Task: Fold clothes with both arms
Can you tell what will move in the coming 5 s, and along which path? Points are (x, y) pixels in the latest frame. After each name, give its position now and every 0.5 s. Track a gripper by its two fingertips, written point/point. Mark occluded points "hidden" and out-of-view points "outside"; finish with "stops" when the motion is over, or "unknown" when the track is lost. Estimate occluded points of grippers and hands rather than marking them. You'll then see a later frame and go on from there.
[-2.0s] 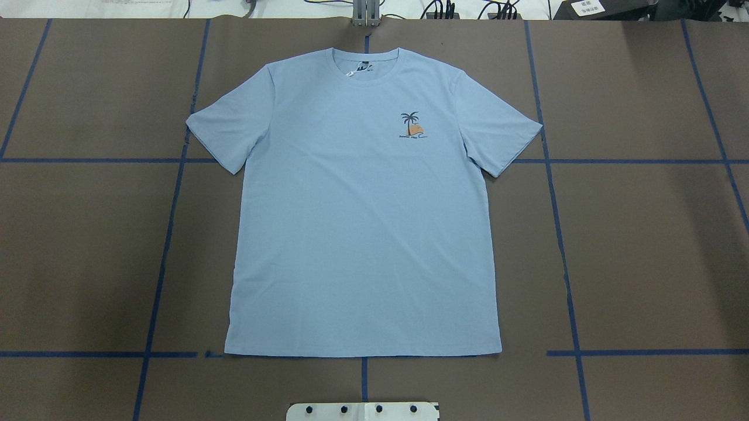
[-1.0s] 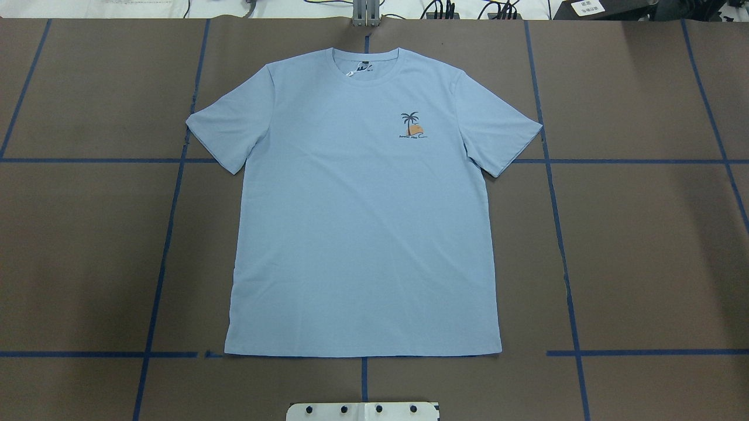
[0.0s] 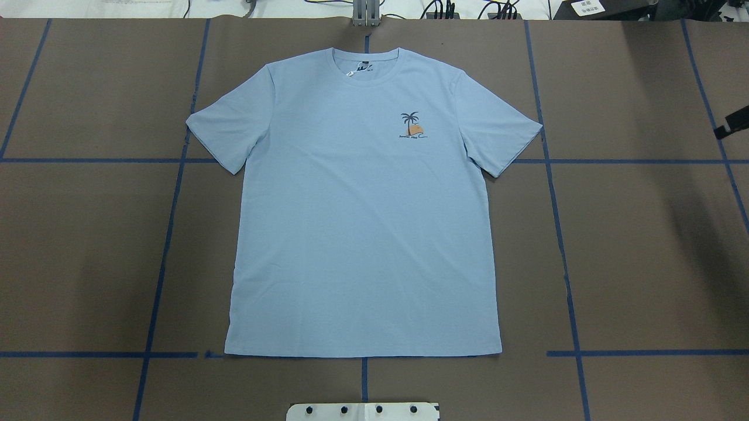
robot's left gripper: outside outside outside outside outside outside outside outside outside outside (8, 113)/(40, 121)
robot's right gripper: (714, 134)/outside (583, 106)/(619, 111) (521, 113)/(555, 127) (520, 115)/(549, 127) (527, 118)/(551, 128) (538, 125)/(539, 125) (528, 119)/(528, 119) (471, 109)/(471, 109) (436, 108)/(436, 108) (419, 106)/(427, 111) (412, 93)/(441, 113)

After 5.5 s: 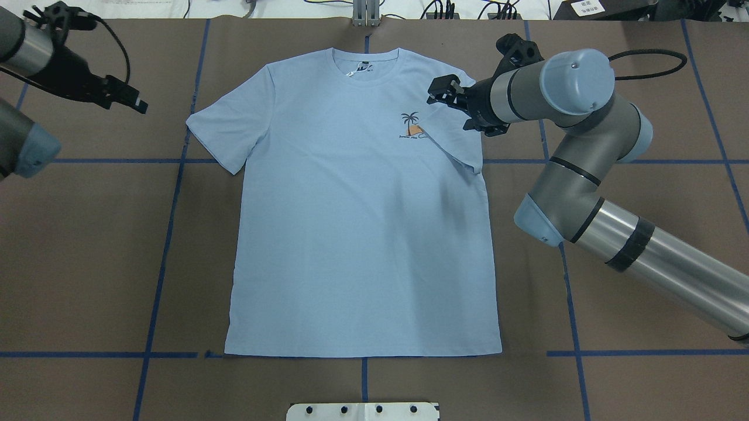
robot's left gripper: (113, 108)/(146, 112) (181, 125)/(210, 125) (183, 123)/(211, 123) (178, 121)/(204, 121) (181, 122)/(203, 122) (194, 122)/(196, 122) (207, 113)/(208, 113) (262, 115)/(263, 115) (290, 114)/(290, 114) (297, 110)/(298, 110) (296, 125)/(317, 118)
robot's right gripper: (431, 100)/(464, 124) (439, 104)/(472, 129) (440, 103)/(473, 127) (443, 103)/(476, 127) (445, 104)/(478, 129) (448, 107)/(482, 131) (451, 105)/(484, 129) (458, 108)/(490, 132) (463, 112)/(496, 136) (464, 112)/(496, 136) (463, 119)/(496, 143)

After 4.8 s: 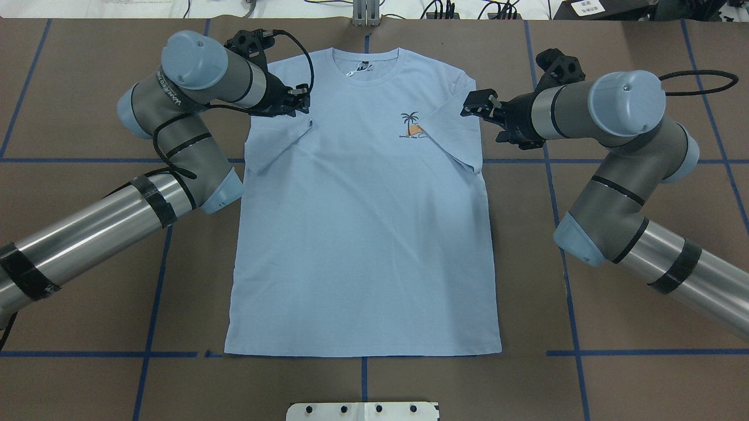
robot's left gripper: (298, 113)/(305, 111) (285, 147)/(321, 134) (274, 176)/(309, 163) (272, 179)/(307, 166) (271, 179)/(306, 167) (270, 180)/(305, 167) (270, 180)/(305, 167) (270, 180)/(305, 167) (270, 180)/(305, 167) (270, 179)/(305, 166) (263, 194)/(299, 179)
robot's right gripper: (464, 112)/(496, 136) (461, 155)/(498, 177) (474, 256)/(512, 279) (479, 322)/(514, 347) (486, 337)/(518, 360) (490, 338)/(516, 356) (490, 340)/(513, 356) (488, 341)/(511, 356) (490, 343)/(508, 356) (498, 351)/(498, 351) (495, 349)/(495, 349)

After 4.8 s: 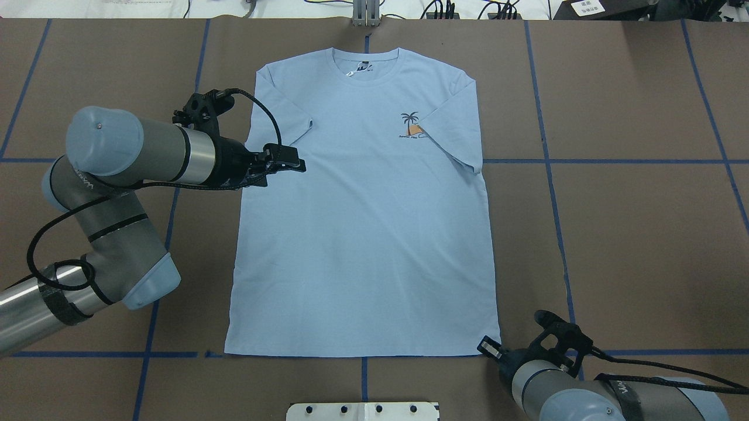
light blue T-shirt: (364, 208) (364, 208) (364, 208) (364, 208) (364, 208) (364, 209) (364, 209) (367, 212) (372, 215) (376, 218) (375, 194)
robot's left gripper: (268, 181)/(304, 167) (247, 232)/(287, 217) (225, 308)/(267, 292) (223, 349)/(261, 335) (223, 353)/(251, 343) (232, 352)/(237, 351) (242, 354)/(243, 354) (250, 360)/(251, 360) (238, 366)/(238, 366) (235, 315)/(236, 315) (245, 233)/(245, 233)
robot's right gripper: (497, 350)/(497, 350) (492, 349)/(492, 349) (492, 340)/(492, 340) (492, 340)/(492, 340) (492, 340)/(492, 340) (490, 340)/(490, 340) (489, 348)/(489, 348) (501, 380)/(501, 380) (515, 370)/(515, 370) (517, 309)/(517, 309) (508, 230)/(508, 230)

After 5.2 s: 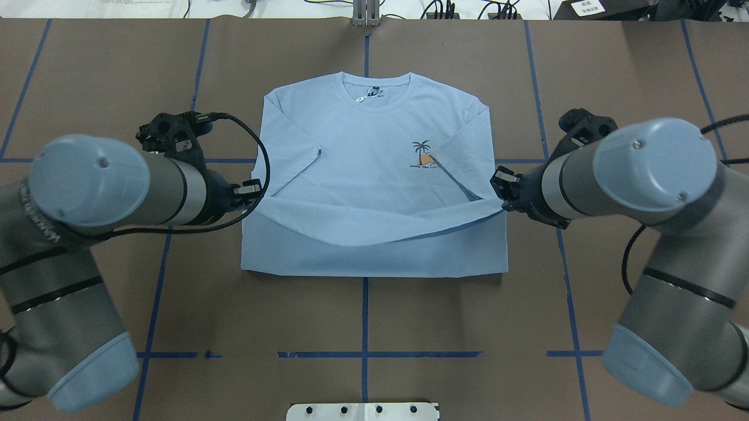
light blue T-shirt: (374, 182) (374, 171) (374, 162) (374, 160) stops
robot's left gripper: (247, 205)/(248, 205) (256, 147)/(256, 147) (266, 113)/(267, 112) (269, 111)/(270, 111) (265, 108)/(266, 108) (261, 106)/(262, 106) (257, 103)/(258, 102) (255, 103)/(256, 103) (253, 103)/(258, 101) (246, 100)/(278, 88) (247, 106)/(282, 89)
robot's right gripper: (507, 205)/(507, 205) (505, 137)/(505, 137) (496, 110)/(496, 110) (493, 109)/(493, 109) (494, 112)/(494, 112) (494, 112)/(494, 112) (490, 109)/(490, 109) (491, 109)/(491, 109) (481, 100)/(489, 105) (465, 97)/(495, 117) (471, 157)/(503, 183)

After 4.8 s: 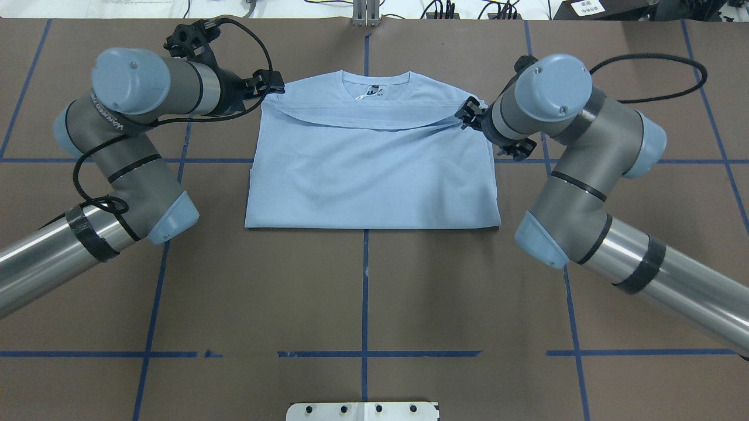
light blue T-shirt: (372, 156) (372, 156) (372, 156) (372, 156) (391, 188) (412, 223) (432, 258) (442, 289) (445, 297) stops
robot's left gripper: (245, 105)/(281, 89) (249, 106)/(284, 88) (251, 103)/(285, 84) (251, 101)/(286, 82) (250, 101)/(285, 82) (252, 104)/(286, 82) (260, 113)/(293, 90) (290, 165)/(323, 140) (297, 237)/(329, 213) (290, 265)/(321, 244) (289, 273)/(317, 256)
robot's right gripper: (466, 128)/(499, 152) (478, 176)/(506, 203) (480, 199)/(507, 224) (487, 209)/(503, 224) (492, 218)/(493, 219) (503, 239)/(503, 239) (525, 366)/(526, 366) outside (504, 377)/(540, 403) (502, 289)/(545, 322) (498, 281)/(539, 314)

